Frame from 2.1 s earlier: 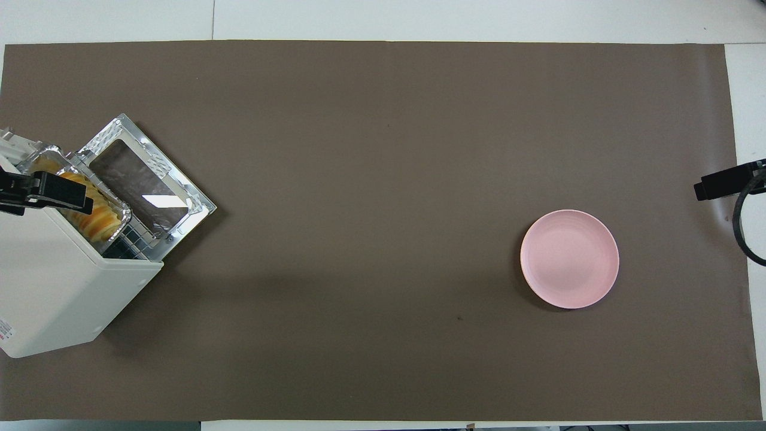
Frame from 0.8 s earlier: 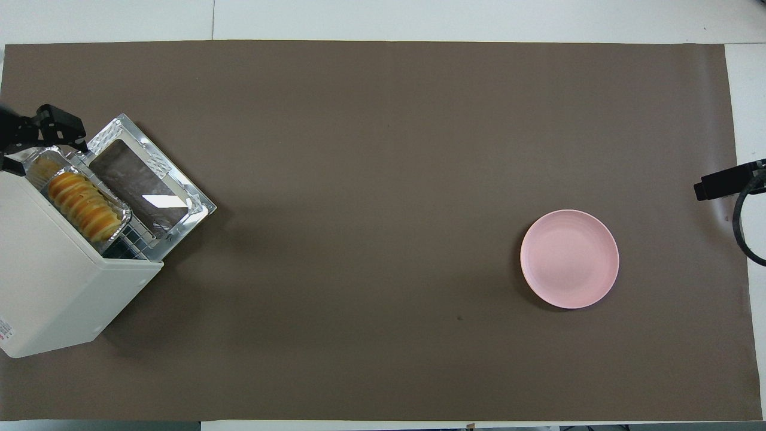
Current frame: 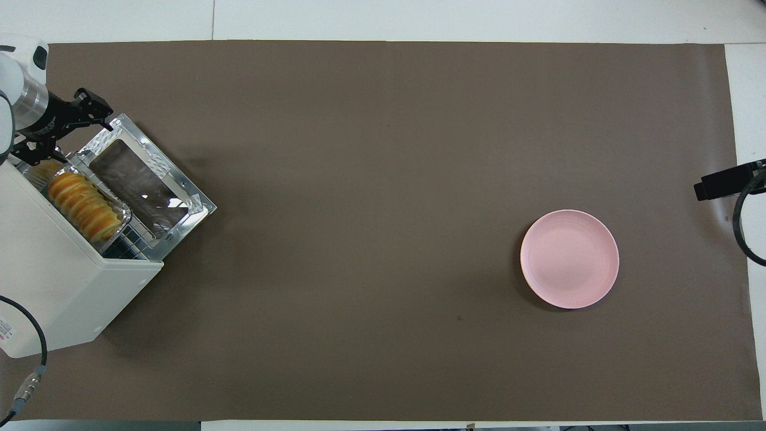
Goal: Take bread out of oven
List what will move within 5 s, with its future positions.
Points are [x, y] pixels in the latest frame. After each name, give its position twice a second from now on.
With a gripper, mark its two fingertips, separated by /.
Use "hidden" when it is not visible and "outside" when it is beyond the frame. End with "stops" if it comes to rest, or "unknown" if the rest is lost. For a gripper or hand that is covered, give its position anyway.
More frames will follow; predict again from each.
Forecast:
aluminium foil tray: [78, 199] [78, 199] [78, 199] [84, 199] [97, 185] [183, 176] [321, 190] [368, 204] [381, 208] stops
golden ridged bread loaf: [85, 205] [85, 205] [85, 205] [91, 205] [106, 182] [194, 170] [311, 184] hidden [388, 213] stops
robot's left gripper: [105, 128]/[63, 158] [116, 146]/[75, 175] [121, 154]/[86, 181] [116, 171]/[98, 183] [107, 154]/[106, 154] [258, 136]/[257, 136] [362, 169]/[362, 169] [392, 193]/[392, 193] [418, 197]/[396, 197] [317, 152]/[261, 166] [102, 196]/[31, 212]
robot's right gripper: outside/[702, 191] outside/[702, 191] outside/[702, 191] outside/[702, 191] outside/[702, 191] outside/[705, 191] outside/[707, 191] outside/[704, 192] [764, 182]/[696, 195] [674, 182]/[611, 194] [554, 180]/[501, 192]

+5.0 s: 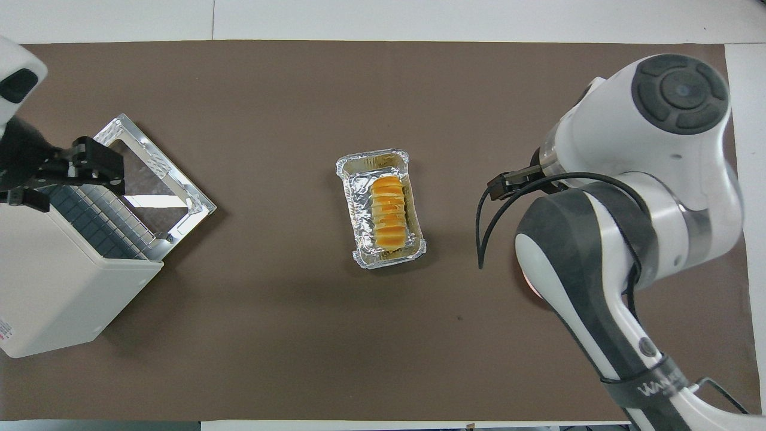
aluminium foil tray: [381, 208] [381, 208] [381, 208] [381, 208] [383, 207] [388, 199] [454, 163] [524, 132] [537, 131] [536, 133] [534, 136]
golden ridged bread loaf: [388, 213] [388, 213] [388, 213] [388, 213] [391, 212] [400, 205] [463, 171] [527, 142] [539, 140] stops
robot's left gripper: [105, 195]/[33, 211] [66, 226]/outside [59, 228]/outside [69, 231]/outside [81, 226]/[14, 237] [80, 224]/[12, 235] stops
robot's right gripper: [555, 180]/[502, 192] [482, 182]/[436, 191] [441, 188]/[400, 195] [432, 183]/[404, 188] [418, 188]/[415, 188] [422, 180]/[421, 180] [511, 126]/[510, 126] [557, 118]/[557, 118] [558, 114]/[557, 114] [569, 111]/[551, 113] [574, 107]/[531, 115]

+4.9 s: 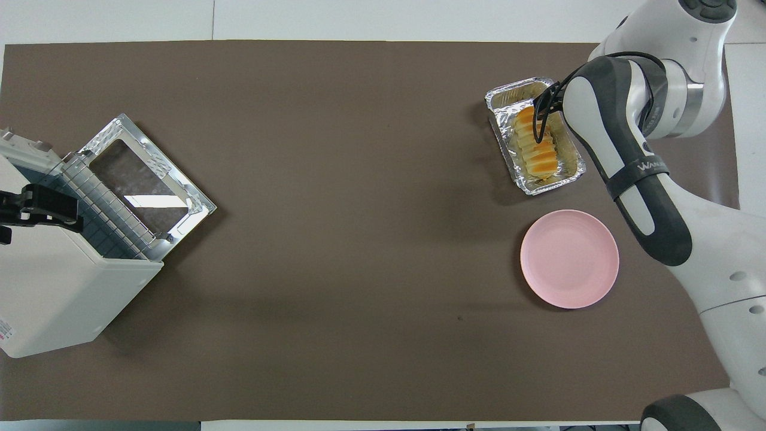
golden ridged bread loaf: [536, 142] hidden hidden [537, 142] [542, 142] [560, 144] [574, 163] [578, 215] [574, 247] [565, 252] [561, 254]
robot's right gripper: [583, 108]/[543, 115] [557, 116]/[515, 126] [547, 125]/[507, 137] [543, 129]/[512, 138] [533, 132]/[528, 133] [556, 122]/[552, 123] [579, 140]/[576, 141] [586, 201]/[583, 202] [571, 242]/[568, 243] [567, 243]/[559, 245] [596, 234]/[555, 244]

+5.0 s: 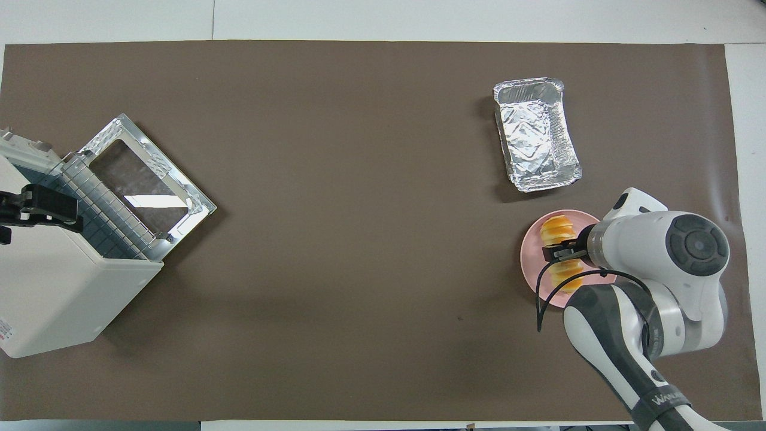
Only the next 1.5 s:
robot's right gripper: [595, 235]/[554, 245] [638, 204]/[586, 214] [717, 198]/[651, 211] outside/[701, 207]

